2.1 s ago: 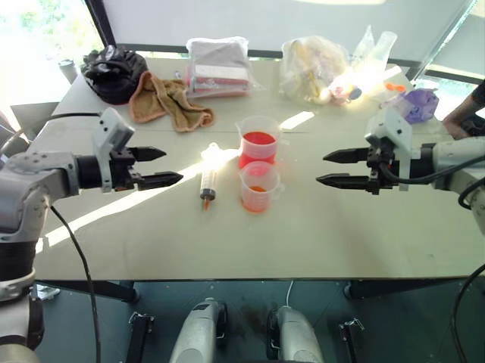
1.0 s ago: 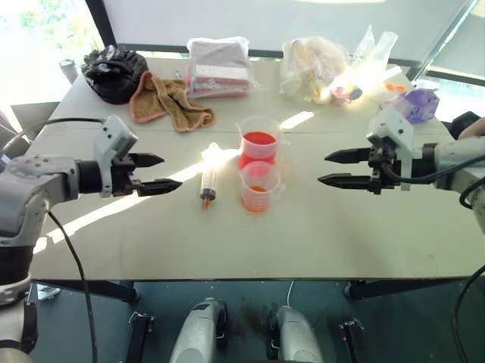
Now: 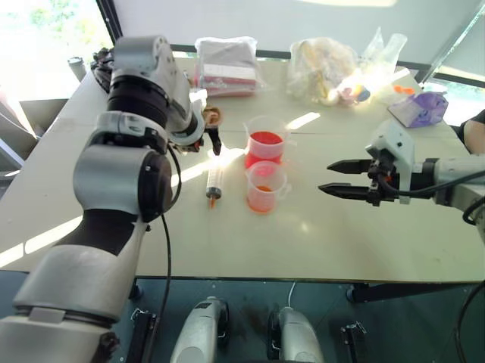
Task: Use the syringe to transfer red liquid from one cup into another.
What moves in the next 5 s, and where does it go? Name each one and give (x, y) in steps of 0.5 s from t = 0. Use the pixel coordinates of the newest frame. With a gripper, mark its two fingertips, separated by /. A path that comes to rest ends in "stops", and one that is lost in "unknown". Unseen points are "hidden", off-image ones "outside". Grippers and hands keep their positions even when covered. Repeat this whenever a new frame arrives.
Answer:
clear plastic syringe: (215, 175) (215, 175) (215, 175) (206, 166) (183, 88) (219, 82) (246, 92) (272, 103) (271, 104) (270, 105) (266, 110)
left gripper: (217, 154)/(189, 153) (225, 174)/(199, 172) (224, 175)/(202, 175) (214, 173)/(199, 172) (194, 90)/(179, 87) (232, 82)/(212, 77) (258, 96)/(238, 88) (284, 110)/(264, 99) (283, 110)/(264, 100) (283, 112)/(263, 101) (279, 116)/(259, 106)
right gripper: (318, 187)/(327, 168) (318, 186)/(327, 167) (318, 187)/(327, 168) (318, 186)/(328, 167) (317, 182)/(327, 163) (308, 149)/(317, 134) (299, 108)/(307, 99) (289, 68)/(297, 65) (279, 68)/(285, 65) (274, 66)/(279, 61) (270, 72)/(275, 68)

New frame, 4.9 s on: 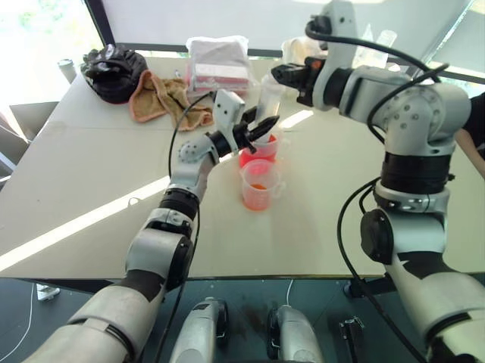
clear plastic syringe: (267, 110) (264, 109) (264, 107) (264, 105) (264, 104) (264, 103) (264, 100) (265, 89) (264, 61) (269, 119) (279, 126)
left gripper: (280, 116)/(260, 106) (277, 115)/(258, 105) (276, 114)/(257, 104) (275, 113)/(256, 103) (276, 113)/(256, 103) (276, 112)/(256, 102) (276, 110)/(257, 100) (279, 96)/(257, 88) (282, 62)/(256, 59) (282, 132)/(260, 119) (290, 141)/(269, 125)
right gripper: (271, 72)/(276, 68) (268, 70)/(273, 67) (267, 64)/(272, 61) (268, 58)/(273, 55) (269, 53)/(273, 51) (269, 51)/(274, 49) (272, 43)/(276, 40) (287, 54)/(292, 51) (302, 92)/(308, 90) (310, 85)/(315, 82) (301, 42)/(306, 39)

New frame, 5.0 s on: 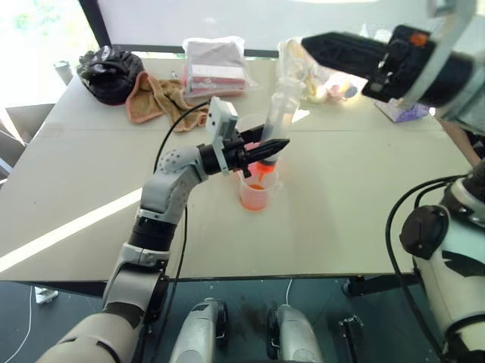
clear plastic syringe: (279, 126) (277, 128) (276, 129) (274, 135) (275, 143) (275, 144) (274, 130) (235, 90) (210, 154) (210, 171) (210, 172)
left gripper: (290, 141)/(269, 125) (288, 141)/(268, 126) (287, 141)/(267, 126) (286, 147)/(265, 132) (286, 153)/(267, 138) (287, 154)/(268, 139) (287, 142)/(266, 127) (249, 89)/(227, 90) (222, 152)/(205, 147) (219, 161)/(202, 156) (212, 148)/(197, 144)
right gripper: (301, 42)/(306, 39) (279, 71)/(284, 69) (283, 74)/(289, 72) (279, 88)/(284, 85) (279, 103)/(284, 101) (268, 114)/(283, 104) (336, 103)/(349, 97) (309, 150)/(321, 143) (308, 183)/(317, 168) (302, 196)/(310, 176) (302, 194)/(311, 174)

